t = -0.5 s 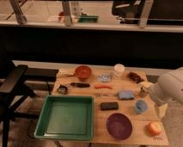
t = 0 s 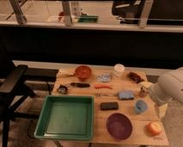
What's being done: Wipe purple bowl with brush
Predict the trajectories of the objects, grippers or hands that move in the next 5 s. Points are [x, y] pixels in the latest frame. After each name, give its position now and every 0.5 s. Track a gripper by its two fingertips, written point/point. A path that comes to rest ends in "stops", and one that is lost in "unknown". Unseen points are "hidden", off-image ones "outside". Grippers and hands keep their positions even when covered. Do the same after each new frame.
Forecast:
robot's right gripper: [158, 113]/[140, 86] [158, 113]/[140, 86] [158, 113]/[140, 86] [158, 113]/[140, 86] [158, 113]/[140, 86] [158, 112]/[140, 86] [151, 112]/[136, 91] [146, 111]/[131, 90] [142, 110]/[128, 90] [141, 108]/[127, 89] [139, 107]/[126, 88]

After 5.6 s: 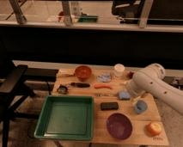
robot's right gripper: [132, 102]/[120, 84] [125, 100]/[114, 82] [117, 98]/[106, 81] [115, 97]/[105, 80] [110, 97]/[100, 80] [97, 95]/[87, 79] [94, 92]/[85, 76] [91, 91]/[83, 76] [89, 91]/[80, 75] [87, 93]/[79, 78] [85, 94]/[77, 79]

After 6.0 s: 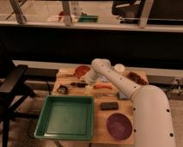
robot's right gripper: [85, 94]/[79, 80] [84, 93]/[79, 80] [82, 93]/[78, 81] [82, 93]/[78, 81] [83, 92]/[81, 82] [84, 92]/[82, 81] [84, 90]/[83, 80] [82, 88]/[82, 81] [81, 89]/[81, 82] [80, 90]/[80, 83] [81, 88]/[80, 84]

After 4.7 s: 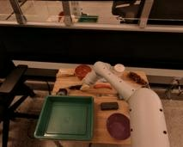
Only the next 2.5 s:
dish brush with black handle: [72, 90] [74, 88] [76, 86] [81, 84] [87, 82] [92, 79]
robot's right gripper: [80, 91]/[80, 83] [81, 85]/[81, 84] [83, 81]/[83, 80] [88, 76]/[88, 75] [92, 72]/[92, 71] [98, 72]/[98, 71]

